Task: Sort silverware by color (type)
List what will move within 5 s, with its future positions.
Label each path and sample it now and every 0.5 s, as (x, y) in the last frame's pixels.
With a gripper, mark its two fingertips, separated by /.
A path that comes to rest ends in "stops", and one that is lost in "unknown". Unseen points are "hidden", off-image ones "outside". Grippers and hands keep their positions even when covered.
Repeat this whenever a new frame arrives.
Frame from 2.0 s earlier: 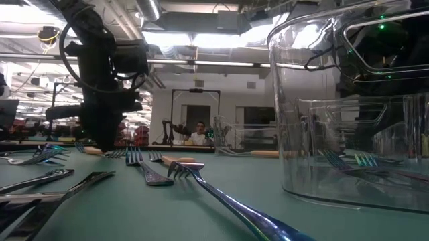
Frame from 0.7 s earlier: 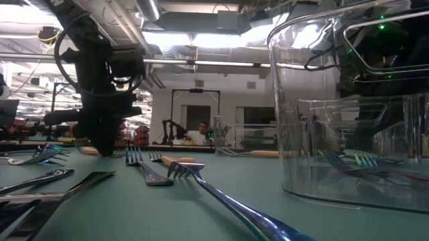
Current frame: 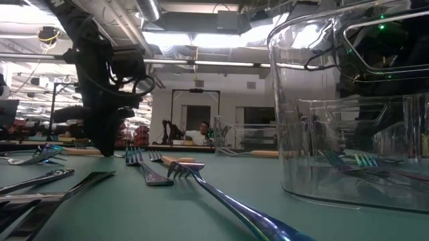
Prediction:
wooden-handled fork: (92, 153) (107, 150) (121, 147) (151, 133) (179, 107) (187, 87) (196, 67) (204, 47) (203, 35) (202, 28) (201, 27)
robot's left gripper: (108, 157)/(106, 157) (115, 155)/(114, 155) (141, 145)/(140, 145) (170, 125)/(171, 125) (195, 94)/(195, 93) (208, 52)/(208, 50) (210, 34)/(211, 32) (212, 24)/(212, 22) (210, 3)/(210, 1) outside outside
robot's right gripper: (356, 139)/(360, 141) (356, 139)/(360, 140) (351, 128)/(356, 130) (327, 102)/(330, 106) (304, 63)/(306, 67) (284, 52)/(284, 57) (265, 43)/(266, 47) (235, 22)/(236, 35) (213, 21)/(211, 33) (204, 14)/(200, 27) (204, 6)/(199, 17)

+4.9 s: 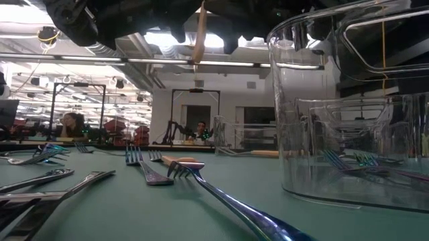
wooden-handled fork: (201, 27) (199, 26) (197, 25) (197, 25) (196, 24) (197, 22) (206, 25) (217, 33) (238, 63) (258, 90) (272, 113)
robot's left gripper: outside outside outside outside (210, 1)/outside (211, 5)/outside (211, 5)/outside (212, 12)/(211, 3) (213, 25)/(212, 16) (213, 29)/(212, 20) (213, 29)/(212, 20)
robot's right gripper: (204, 5)/(199, 18) (202, 11)/(201, 13) (201, 13)/(201, 13) (201, 14)/(201, 14) (201, 14)/(201, 14) (201, 13)/(201, 13) (205, 15)/(205, 15) (219, 26)/(219, 26) (240, 68)/(240, 68) (259, 92)/(259, 92) (274, 117)/(274, 117)

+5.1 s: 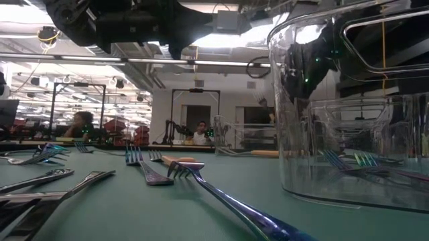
wooden-handled fork: (272, 118) (270, 123) (268, 129) (264, 131) (263, 132) (260, 147) (261, 148) (267, 151) stops
robot's left gripper: (213, 29)/(212, 20) (213, 29)/(212, 20) (213, 29)/(212, 20) (213, 30)/(213, 21) (213, 30)/(212, 21) (213, 30)/(212, 21) (213, 30)/(212, 21) (213, 30)/(212, 21) (213, 31)/(212, 22) (208, 52)/(209, 42) (207, 66)/(210, 57)
robot's right gripper: (275, 122)/(275, 122) (275, 136)/(275, 136) (270, 137)/(270, 137) (268, 132)/(268, 132) (266, 132)/(266, 132) (269, 145)/(269, 145) (268, 145)/(269, 145) (266, 144)/(267, 144) (267, 134)/(268, 134) (269, 106)/(270, 106) (273, 103)/(273, 103)

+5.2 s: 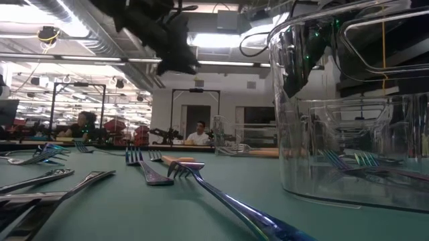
iridescent metal fork: (98, 151) (98, 151) (98, 151) (98, 151) (97, 150) (101, 149) (112, 146) (123, 143) (157, 125) (180, 104) (186, 93)
robot's left gripper: (196, 73)/(199, 67) (141, 97)/(140, 96) (117, 127)/(112, 128) (103, 143)/(97, 145) (100, 149)/(94, 151) (97, 152)/(92, 153) (95, 153)/(95, 153) (107, 150)/(106, 151) (155, 127)/(155, 127) (175, 108)/(175, 109) (188, 90)/(187, 90)
robot's right gripper: (273, 103)/(274, 104) (276, 105)/(277, 106) (276, 105)/(277, 106) (276, 105)/(277, 106) (276, 105)/(277, 106) (276, 105)/(277, 106) (276, 105)/(277, 106) (274, 103)/(274, 104) (266, 95)/(267, 96) (239, 63)/(239, 66) (229, 53)/(231, 63)

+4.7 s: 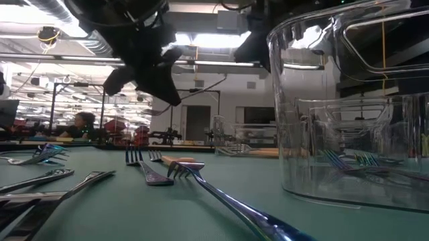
iridescent metal fork: (184, 98) (187, 90) (191, 82) (196, 79) (199, 78) (199, 77) (200, 79) (218, 78) (247, 57) (277, 50) (317, 63)
robot's left gripper: (178, 103)/(178, 103) (188, 89)/(187, 89) (188, 88)/(188, 89) (192, 85)/(191, 85) (193, 83)/(193, 83) (193, 83)/(193, 84) (199, 75)/(196, 80) (213, 38)/(211, 43) (208, 46)/(206, 49) (206, 51)/(203, 54) (206, 51)/(203, 54)
robot's right gripper: (234, 56)/(235, 59) (224, 49)/(227, 62) (214, 61)/(218, 76) (212, 55)/(215, 72) (207, 59)/(209, 68) (211, 74)/(211, 74) (215, 84)/(215, 84) (232, 83)/(232, 83) (266, 53)/(266, 53) (317, 27)/(317, 27) outside

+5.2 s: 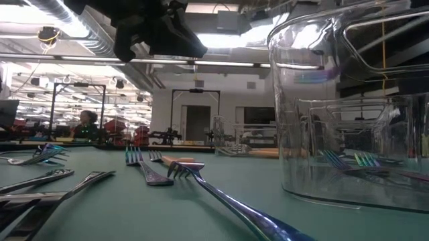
iridescent metal fork: (333, 68) (346, 89) (359, 110) (360, 131) (357, 153) (355, 170) stops
robot's left gripper: (206, 51)/(203, 54) (206, 51)/(203, 54) (206, 51)/(203, 54) (206, 51)/(203, 54) (206, 51)/(203, 54) (206, 52)/(203, 54) (205, 52)/(203, 53) (156, 102)/(151, 101) (96, 113)/(88, 112) (50, 135)/(39, 135) (49, 141)/(39, 141)
robot's right gripper: outside outside (413, 110)/(413, 110) (416, 115)/(421, 118) (410, 113)/(422, 119) (409, 83)/(420, 90) (350, 60)/(356, 67) (300, 72)/(303, 76) (292, 70)/(294, 75) stops

